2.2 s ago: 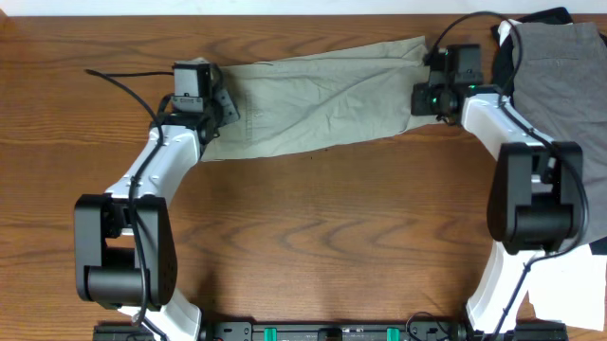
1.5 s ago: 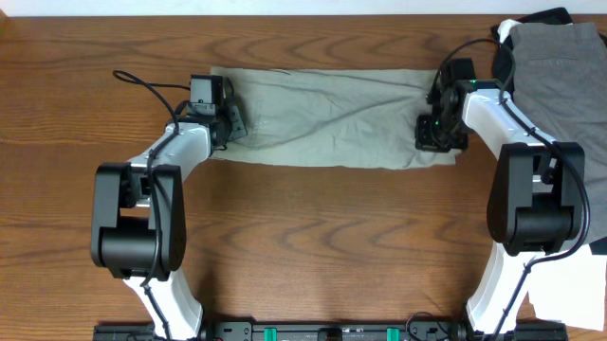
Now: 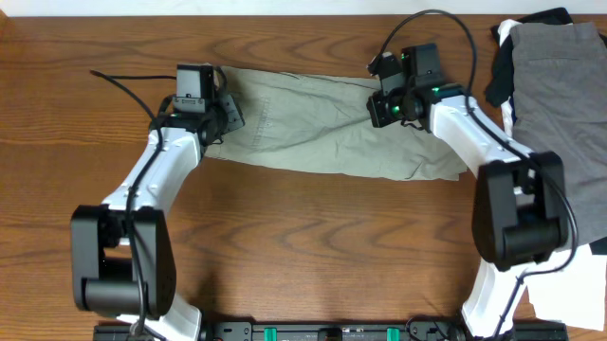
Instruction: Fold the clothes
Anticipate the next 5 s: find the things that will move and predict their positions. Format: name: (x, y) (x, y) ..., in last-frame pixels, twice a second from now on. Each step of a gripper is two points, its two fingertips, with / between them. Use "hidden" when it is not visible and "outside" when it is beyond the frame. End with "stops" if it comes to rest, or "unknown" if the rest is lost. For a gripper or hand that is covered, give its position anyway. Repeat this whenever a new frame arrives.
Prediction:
khaki green shorts: (340, 125) (340, 125) (340, 125) (340, 124) (342, 123) (343, 122) (343, 121) (343, 121) (343, 121) (343, 121) (355, 118)
robot's left gripper: (226, 114)/(235, 110) (231, 125)/(240, 122) (230, 126)/(239, 123) (230, 126)/(239, 123) (230, 126)/(239, 123) (230, 126)/(239, 123) (230, 126)/(239, 123) (230, 126)/(239, 123) (230, 126)/(239, 123) (230, 126)/(239, 123) (230, 118)/(239, 115)
robot's right gripper: (368, 107)/(368, 107) (378, 94)/(378, 94) (376, 99)/(376, 99) (378, 112)/(378, 112) (396, 89)/(396, 89) (404, 64)/(407, 64) (436, 92)/(436, 92) (449, 87)/(449, 87) (446, 80)/(446, 80) (437, 83)/(437, 83) (455, 80)/(456, 80)

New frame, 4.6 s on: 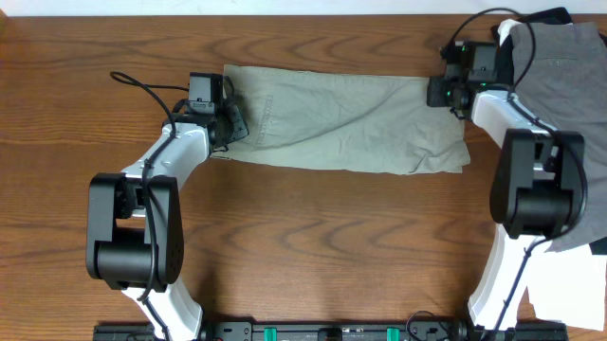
khaki green shorts: (343, 121) (358, 117) (358, 117) (358, 117) (358, 117) (358, 119) (361, 123) stops
robot's left gripper: (230, 126)/(239, 123) (229, 111)/(238, 108) (240, 58)/(247, 57) (273, 71)/(278, 71) (277, 77)/(283, 77) (261, 76)/(266, 76) (249, 56)/(254, 55) (256, 71)/(262, 70) (288, 105)/(294, 104) stops
robot's right gripper: (437, 88)/(437, 88) (451, 74)/(455, 74) (434, 96)/(437, 96) (411, 120)/(413, 120) (403, 141)/(406, 141) (416, 160)/(419, 161) (421, 160)/(426, 161) (426, 104)/(426, 104) (406, 96)/(406, 96) (401, 77)/(401, 77) (419, 92)/(419, 92)

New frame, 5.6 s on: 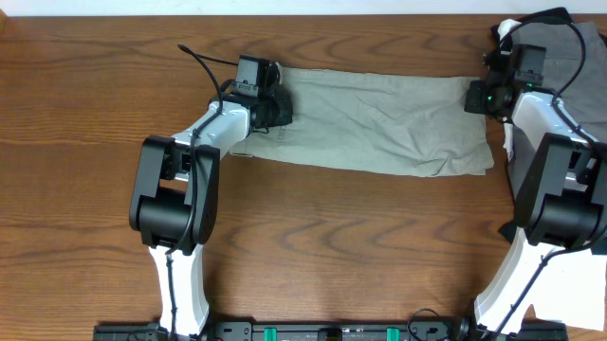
robot's left gripper: (285, 108)/(290, 108) (283, 108)/(289, 107) (283, 108)/(289, 107) (282, 96)/(287, 96) (285, 61)/(290, 61) (305, 63)/(308, 64) (302, 67)/(304, 67) (306, 62)/(308, 63) (306, 74)/(308, 74) (274, 61)/(280, 62) (206, 103)/(227, 99)
robot's right gripper: (475, 96)/(475, 96) (476, 72)/(476, 72) (470, 84)/(470, 84) (487, 79)/(487, 79) (475, 130)/(475, 130) (464, 164)/(464, 164) (464, 170)/(464, 170) (472, 154)/(472, 154) (475, 166)/(475, 166) (487, 157)/(493, 159) (462, 128)/(469, 129)

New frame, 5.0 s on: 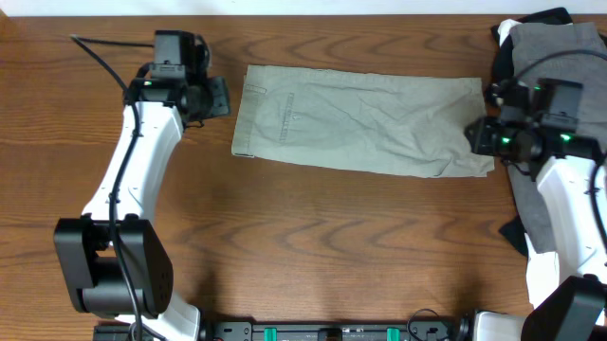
khaki green shorts: (364, 122) (364, 122) (364, 122) (364, 122) (364, 122) (366, 122) (361, 122) (355, 123) (348, 125) stops
robot's left gripper: (206, 103)/(227, 99) (221, 122)/(249, 116) (230, 129)/(257, 122) (234, 133)/(260, 127) (239, 134)/(265, 128) (251, 134)/(260, 132) (255, 133)/(256, 133) (249, 109)/(250, 108) (248, 107)/(249, 107) (256, 97)/(257, 97) (255, 94)/(257, 94)
robot's right gripper: (462, 128)/(469, 129) (405, 104)/(409, 104) (357, 113)/(357, 113) (354, 124)/(354, 124) (354, 125)/(354, 125) (354, 125)/(355, 125) (357, 123)/(357, 123) (343, 145)/(343, 145) (331, 155)/(331, 155) (339, 120)/(339, 120) (325, 128)/(325, 128)

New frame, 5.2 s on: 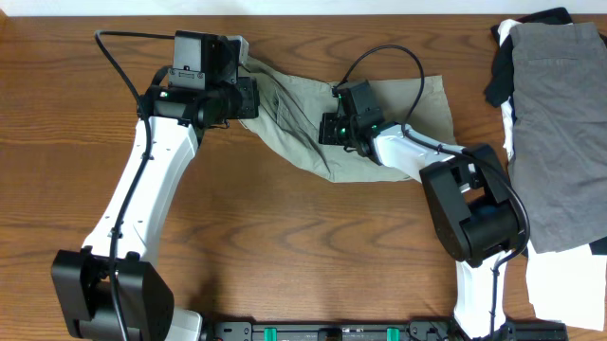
khaki green shorts: (345, 124) (348, 125) (348, 125) (348, 124) (348, 124) (347, 125) (348, 126) (348, 127) (347, 129) (346, 130) (353, 134)
robot's left gripper: (255, 94)/(257, 94) (266, 96)/(268, 97) (267, 97)/(268, 97) (266, 97)/(268, 97) (266, 97)/(268, 97) (266, 102)/(267, 102) (265, 104)/(267, 104) (266, 104)/(266, 104) (266, 104)/(266, 104) (264, 103)/(265, 103) (283, 105)/(284, 106)
robot's right gripper: (323, 128)/(323, 128) (332, 93)/(332, 93) (316, 111)/(316, 111) (316, 87)/(316, 87) (316, 91)/(316, 91) (314, 94)/(314, 94) (335, 126)/(335, 126) (322, 163)/(322, 163) (291, 153)/(291, 153) (322, 148)/(322, 148) (311, 163)/(311, 163)

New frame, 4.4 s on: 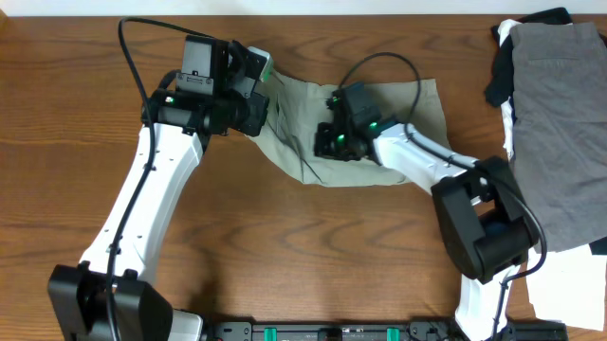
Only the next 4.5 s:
khaki green shorts: (345, 130) (352, 133) (354, 135) (360, 136) (366, 137) (371, 137) (372, 135) (374, 133) stops
robot's left gripper: (264, 105)/(265, 105) (280, 104)/(281, 105) (285, 107)/(286, 107) (304, 115)/(304, 116) (312, 120)/(313, 121) (341, 130)/(342, 130) (355, 125)/(356, 126) (384, 130)/(385, 131) (395, 130)/(396, 131) (412, 138)/(413, 139)
robot's right gripper: (316, 148)/(316, 148) (314, 160)/(314, 160) (319, 159)/(319, 159) (370, 154)/(370, 154) (436, 153)/(436, 153) (437, 162)/(437, 162) (435, 173)/(435, 173) stops

